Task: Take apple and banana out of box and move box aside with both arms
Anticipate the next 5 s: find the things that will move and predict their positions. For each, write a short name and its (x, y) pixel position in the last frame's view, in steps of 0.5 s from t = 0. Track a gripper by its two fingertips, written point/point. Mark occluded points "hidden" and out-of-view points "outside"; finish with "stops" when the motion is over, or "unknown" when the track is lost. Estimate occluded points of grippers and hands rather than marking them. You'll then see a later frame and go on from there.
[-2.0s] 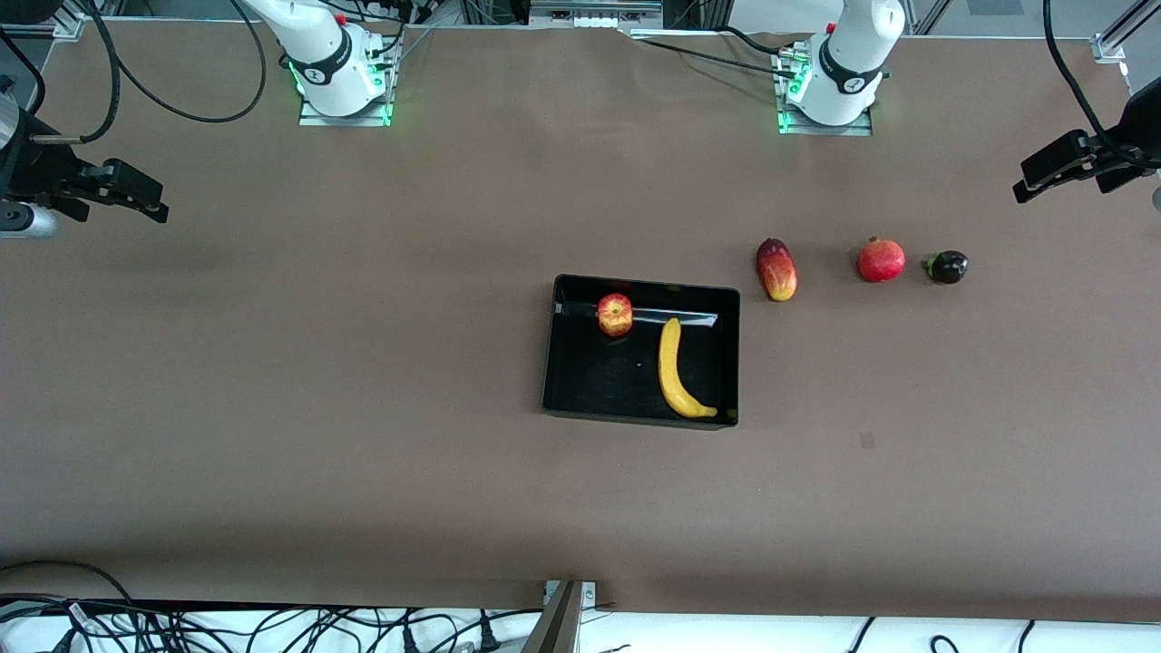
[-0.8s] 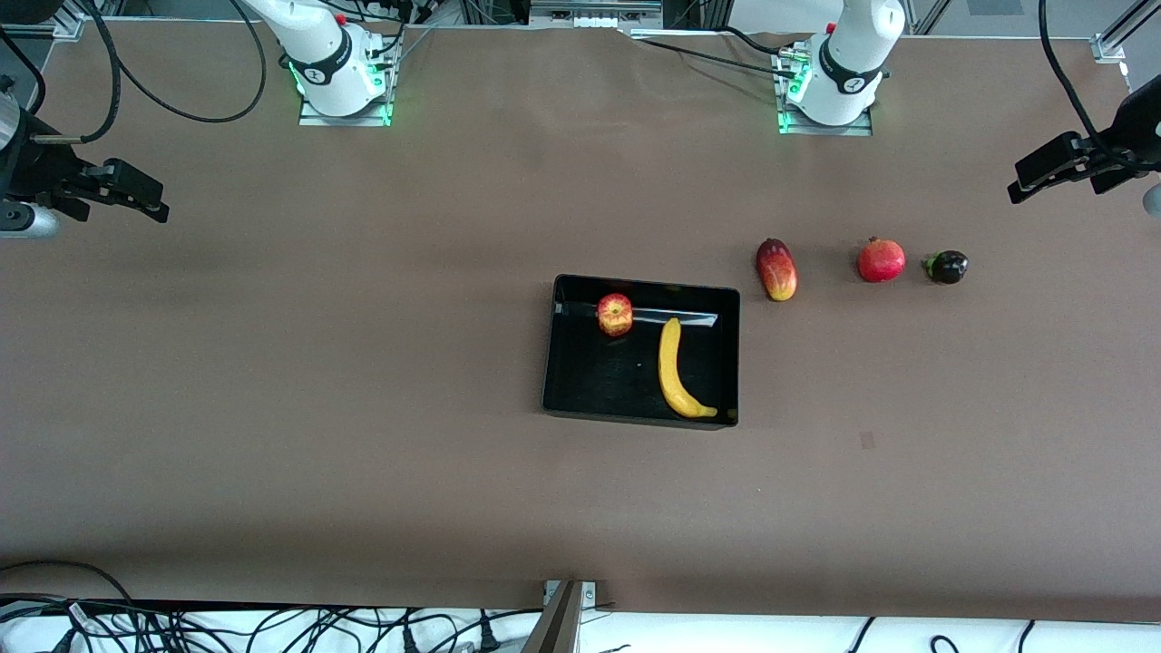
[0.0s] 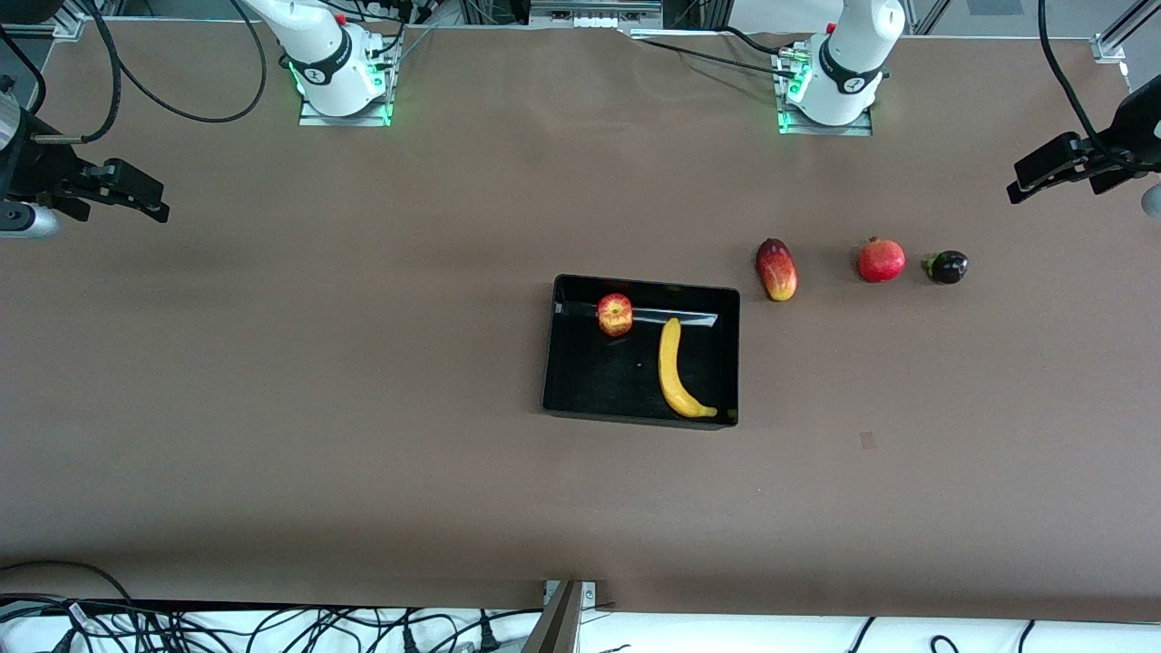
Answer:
red-yellow apple: (615, 314) (615, 314) (615, 314) (615, 314) (615, 314) hidden hidden hidden hidden (816, 346) (840, 372)
robot's left gripper: (1011, 197)/(1088, 188) (992, 210)/(1067, 198) (820, 303)/(878, 276) (699, 333)/(749, 309) (618, 329)/(667, 314) (590, 322)/(637, 311) (587, 318)/(632, 306) (596, 316)/(626, 308) (619, 319)/(652, 308) (749, 337)/(785, 328) (893, 377)/(929, 376)

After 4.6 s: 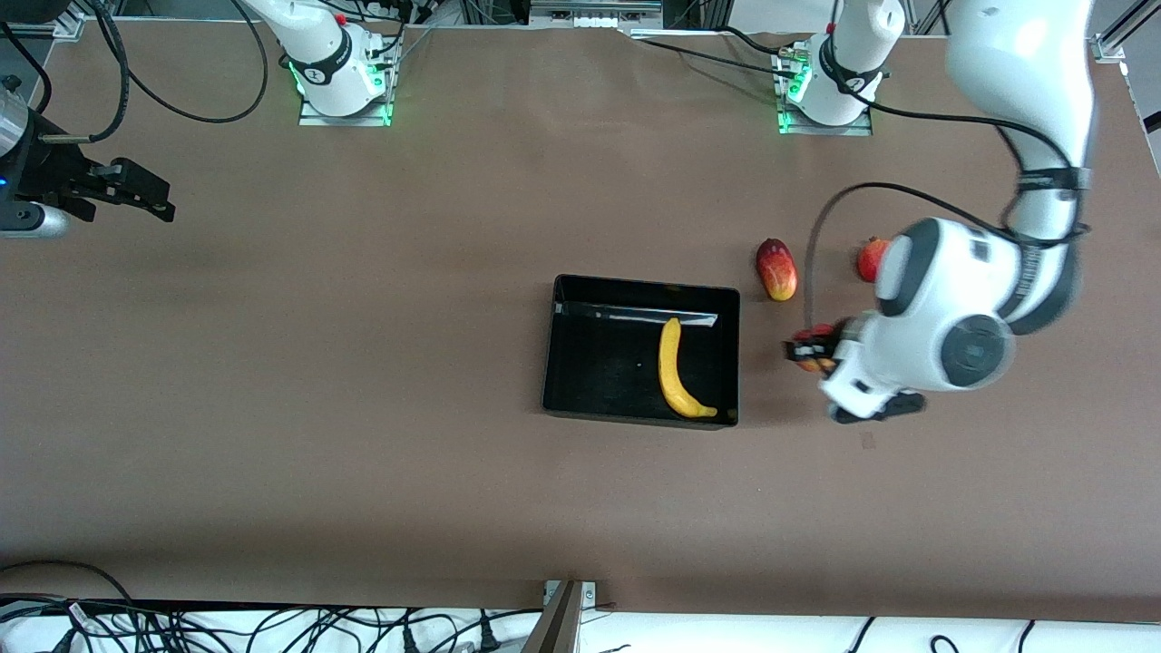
red-yellow apple: (816, 346) (847, 380) (878, 413) (894, 428) stops
yellow banana: (678, 374) (678, 374) (678, 374) (678, 374) (678, 374) (678, 374) (678, 374) (678, 374) (682, 369) (687, 362) (770, 346)
robot's left gripper: (792, 345)/(829, 339) (892, 393)/(928, 391) (876, 424)/(909, 422) (867, 408)/(917, 404) (781, 371)/(833, 356) (668, 340)/(718, 329) (642, 353)/(689, 342) (640, 362)/(685, 352) (651, 367)/(676, 360) (662, 359)/(668, 357) (724, 325)/(724, 325)

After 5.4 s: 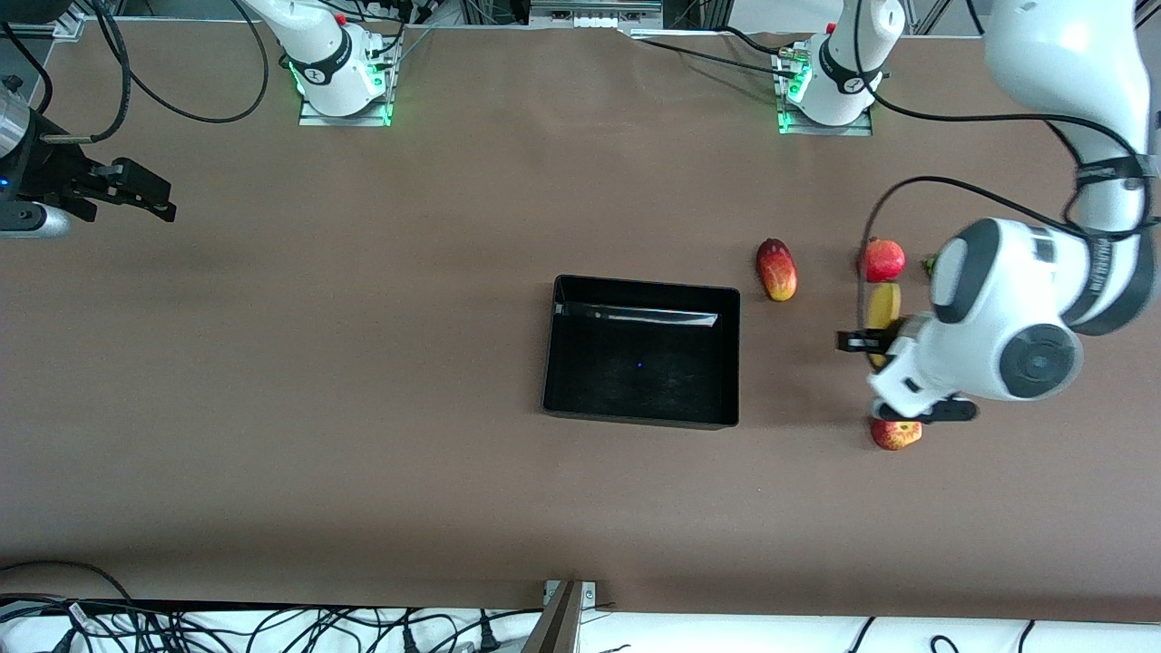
yellow banana: (893, 348) (984, 396) (980, 420) (968, 429) stops
black rectangular box: (642, 350) (642, 350) (642, 350) (642, 350) (642, 350) (642, 350) (642, 350) (543, 367) (440, 376) (355, 349) (322, 339)
robot's left gripper: (866, 337)/(866, 337) (968, 391)/(968, 391) (961, 420)/(961, 420) (950, 422)/(950, 422) (940, 416)/(960, 419) (951, 389)/(1006, 394) (978, 332)/(1043, 335) (966, 263)/(1040, 264) (981, 219)/(1057, 219) (992, 207)/(1067, 208) (1007, 199)/(1084, 199)
robot's right gripper: (96, 214)/(169, 215) (147, 231)/(217, 226) (199, 258)/(266, 249) (316, 285)/(377, 280) (461, 307)/(515, 314) (529, 308)/(577, 314) (550, 318)/(561, 319) (495, 320)/(498, 321) (334, 330)/(337, 331) (241, 306)/(244, 307) (223, 301)/(239, 301)

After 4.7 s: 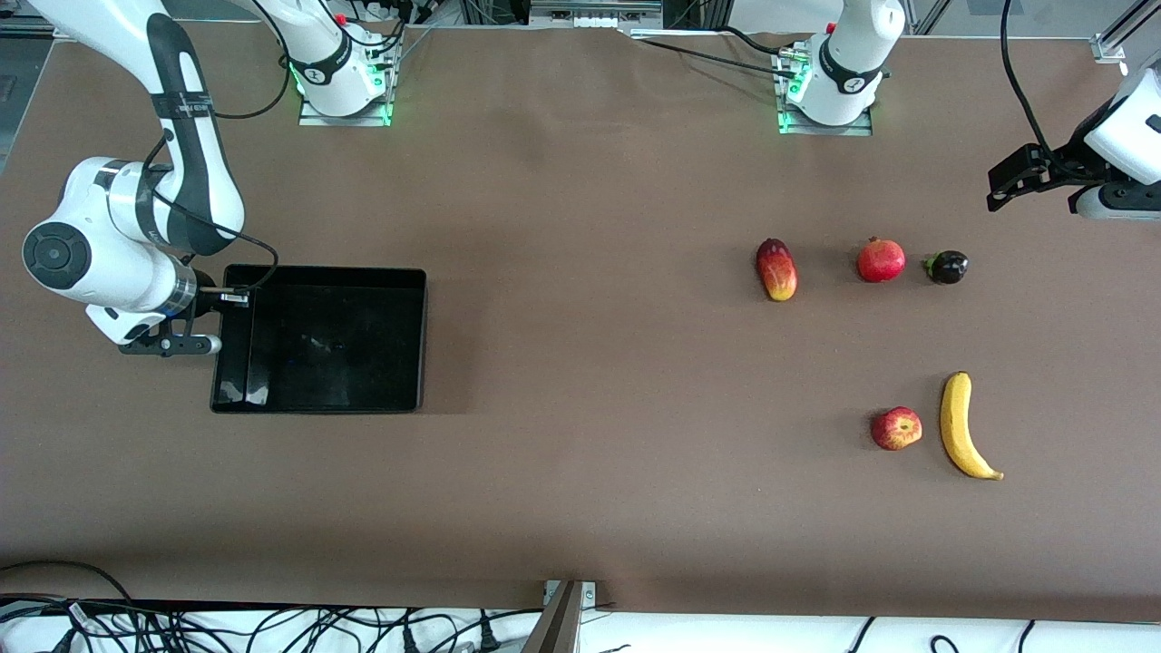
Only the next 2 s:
robot's left gripper: (991, 206)/(1066, 207) (1022, 186)/(1102, 186) stops
robot's right gripper: (232, 307)/(235, 307) (205, 298)/(237, 298) (116, 299)/(185, 296) (84, 292)/(159, 287) (88, 270)/(159, 265)

